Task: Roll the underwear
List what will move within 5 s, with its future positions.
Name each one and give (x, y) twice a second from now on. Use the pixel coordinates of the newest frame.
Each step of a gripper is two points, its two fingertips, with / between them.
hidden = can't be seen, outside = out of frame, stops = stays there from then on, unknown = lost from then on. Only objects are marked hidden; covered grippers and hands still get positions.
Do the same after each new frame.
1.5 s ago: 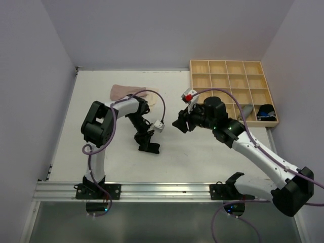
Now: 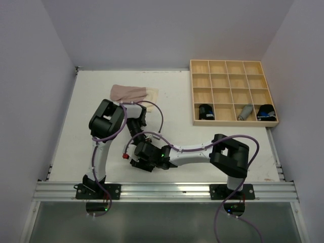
black rolled underwear: (143, 165) (151, 163) (177, 130) (217, 106) (229, 110) (229, 116) (224, 115) stops
robot's left gripper: (140, 162)/(139, 163) (143, 141)/(140, 148) (137, 94)/(139, 109) (134, 85)/(142, 100) (133, 96)/(142, 108) (132, 98)/(141, 110) (131, 99)/(140, 112) (131, 99)/(140, 112) (131, 98)/(140, 111) (129, 92)/(139, 103) (116, 110)/(128, 119)
robot's right gripper: (143, 166)/(145, 158) (149, 166)/(151, 161) (174, 134)/(177, 131) (223, 103)/(228, 103) (235, 113)/(240, 113) (229, 116)/(234, 116) (220, 116)/(225, 117) (219, 115)/(225, 117) (215, 112)/(229, 117) (209, 95)/(226, 100) (170, 129)/(185, 123)

